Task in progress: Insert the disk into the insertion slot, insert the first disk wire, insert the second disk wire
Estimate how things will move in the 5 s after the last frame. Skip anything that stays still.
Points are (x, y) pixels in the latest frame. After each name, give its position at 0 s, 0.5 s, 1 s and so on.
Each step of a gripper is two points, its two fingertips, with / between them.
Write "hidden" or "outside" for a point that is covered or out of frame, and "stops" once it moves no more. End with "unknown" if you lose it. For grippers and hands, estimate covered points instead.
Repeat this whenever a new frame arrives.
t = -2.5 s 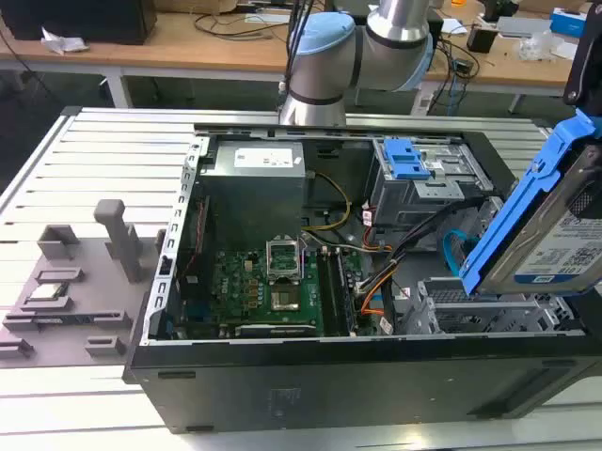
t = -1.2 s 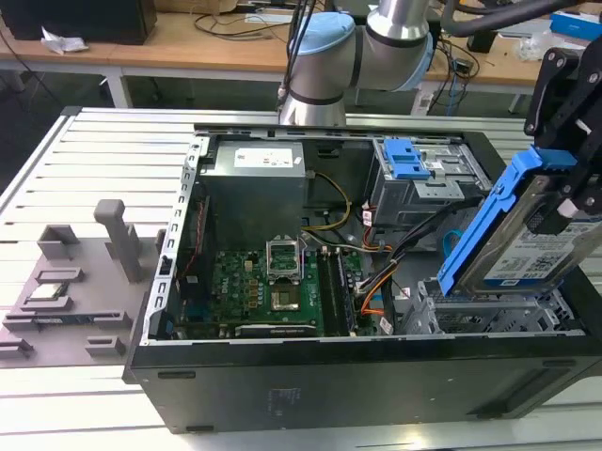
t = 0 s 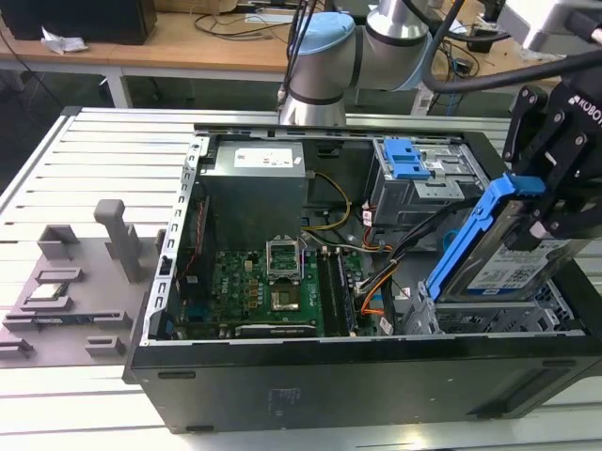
hard disk in blue caddy: (516, 242) (510, 251) (504, 260) (497, 269) (481, 289) (460, 317) stops
black two-finger gripper: (520, 246)/(515, 237) (513, 255)/(508, 245) (506, 264)/(501, 255) (499, 273)/(494, 264) (499, 276)/(487, 258) (497, 276)/(481, 252) (493, 264)/(488, 259) (493, 263)/(489, 259) (494, 264)/(490, 260) (496, 268)/(493, 264) (498, 257)/(495, 253)

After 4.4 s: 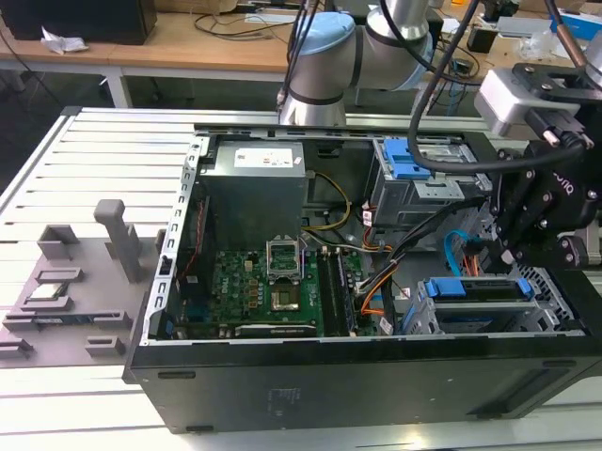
black two-finger gripper: (496, 269)/(492, 265) (498, 260)/(494, 256) (499, 245)/(495, 242) (499, 238)/(495, 234) (499, 235)/(494, 229) (502, 241)/(491, 225) (500, 248)/(487, 228) (496, 254)/(485, 234) (493, 257)/(484, 239) (492, 253)/(486, 243) (492, 255)/(489, 248)

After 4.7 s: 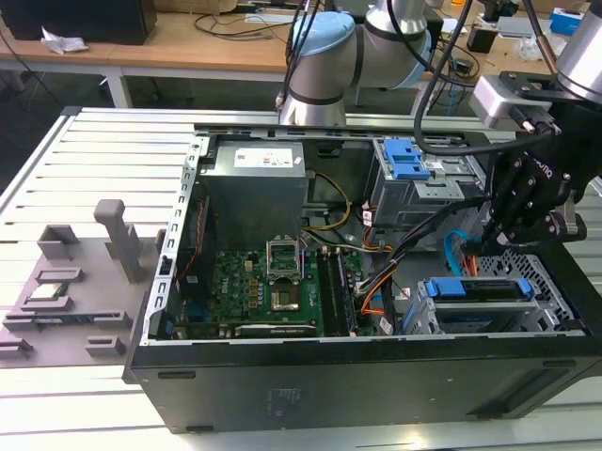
red and orange power wire with black plug: (478, 256) (478, 258) (479, 261) (483, 264) (486, 268) stops
black two-finger gripper: (491, 252)/(487, 245) (493, 257)/(489, 250) (496, 263)/(492, 256) (500, 271)/(497, 264) (505, 279)/(501, 272) stops

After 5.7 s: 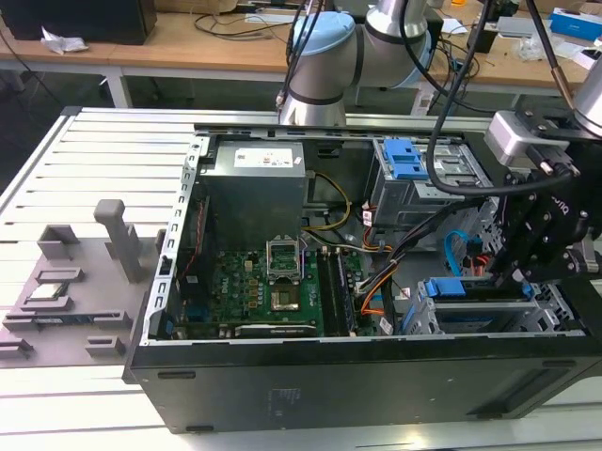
black two-finger gripper: (504, 288)/(497, 272) (511, 282)/(503, 265) (515, 267)/(508, 254) (517, 248)/(512, 241) (518, 241)/(515, 237) (521, 246)/(513, 233) (517, 249)/(506, 231) (501, 250)/(491, 232) (485, 251)/(476, 233) (476, 251)/(468, 235) (474, 250)/(469, 238)

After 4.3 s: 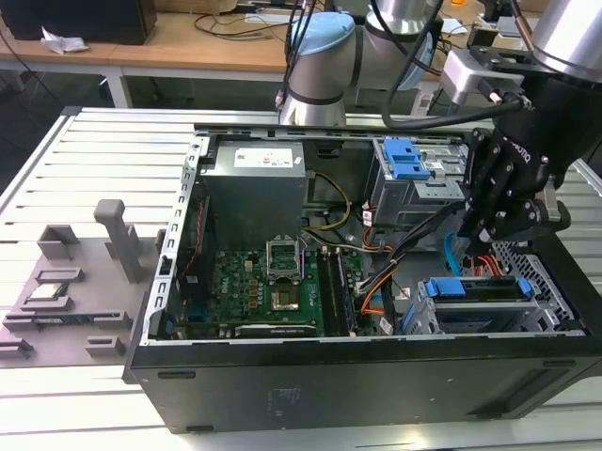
blue data wire with black plug: (458, 249) (458, 249) (458, 249) (459, 250) (461, 252) (463, 255) (465, 257) stops
black two-finger gripper: (476, 252)/(468, 234) (475, 251)/(468, 237) (474, 250)/(469, 240) (474, 252)/(471, 245) (478, 261)/(474, 254) (481, 269)/(477, 263) (484, 276)/(480, 269) (486, 280)/(483, 273) (485, 282)/(481, 275) stops

